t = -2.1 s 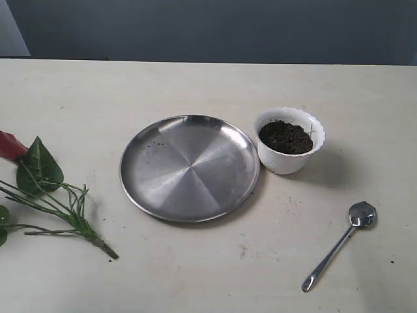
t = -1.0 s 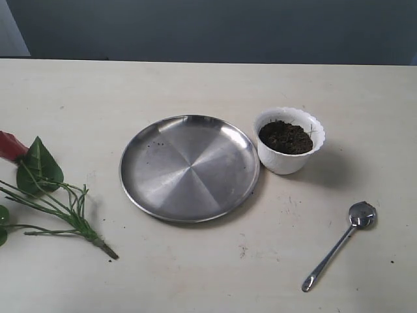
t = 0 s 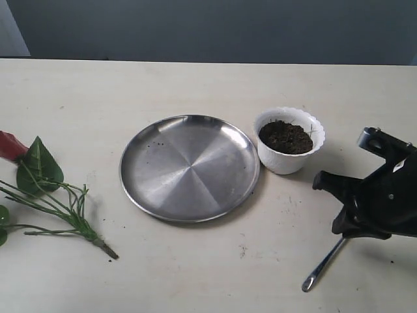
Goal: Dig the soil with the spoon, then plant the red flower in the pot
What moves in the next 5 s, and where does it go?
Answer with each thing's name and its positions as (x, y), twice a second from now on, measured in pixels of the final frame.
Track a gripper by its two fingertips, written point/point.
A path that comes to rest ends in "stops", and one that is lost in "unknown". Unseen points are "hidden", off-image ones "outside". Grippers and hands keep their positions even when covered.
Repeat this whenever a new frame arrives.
metal spoon: (342, 242) (342, 242) (342, 242) (342, 242) (350, 234) (366, 174) (375, 120) hidden hidden hidden (322, 132)
robot's right gripper: (334, 226)/(342, 231) (339, 228)/(368, 242) (337, 232)/(363, 246) (333, 245)/(358, 259) (343, 245)/(345, 245) (371, 195)/(373, 195) (392, 130)/(393, 128) (347, 121)/(347, 119) (349, 105)/(349, 103) (344, 122)/(343, 121) (346, 126)/(346, 124)

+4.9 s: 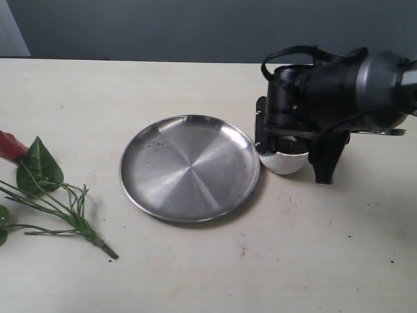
metal spoon: (339, 135) (255, 121) (213, 159) (190, 168) stops
red flower with green leaves: (36, 196) (36, 196) (36, 196) (36, 196) (36, 196) (36, 196) (36, 196) (36, 199) (35, 207) (32, 168) (83, 92)
robot's right gripper: (336, 135)/(336, 133) (267, 125)/(268, 123) (201, 171)/(202, 170) (198, 172)/(198, 172) (91, 161)/(91, 161) (33, 230)/(56, 196) (46, 244)/(62, 209) (38, 237)/(55, 203) (59, 223)/(60, 219) (52, 180)/(54, 177) (95, 110)/(97, 108)

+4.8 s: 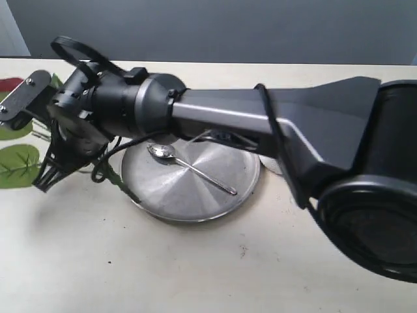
red flower with green leaves: (42, 134) (145, 29) (227, 18) (262, 20) (252, 26) (272, 26) (276, 40) (278, 48) (274, 60) (270, 61) (277, 63)
robot's right gripper: (77, 153)/(79, 151) (175, 45)/(178, 43) (345, 34)/(349, 33) (261, 27)/(264, 26) (320, 19)/(323, 18) (286, 53)/(289, 52) (298, 68)/(301, 67) (287, 77)/(289, 76) (282, 97)/(284, 97) (279, 98)/(283, 97) (265, 105)/(292, 94)

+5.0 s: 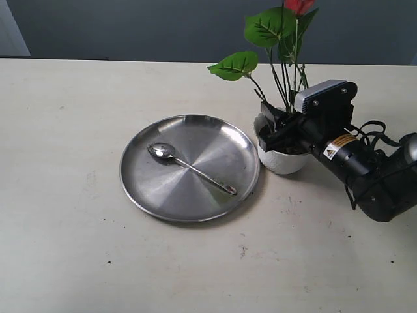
red flower with green leaves: (277, 63) (270, 64) (262, 64) stops
robot's right gripper: (265, 105)/(292, 94) (277, 107)/(307, 96) (287, 117)/(316, 107) (276, 197)/(276, 197) (302, 185)/(302, 185) (408, 136)/(408, 136) outside outside outside outside outside

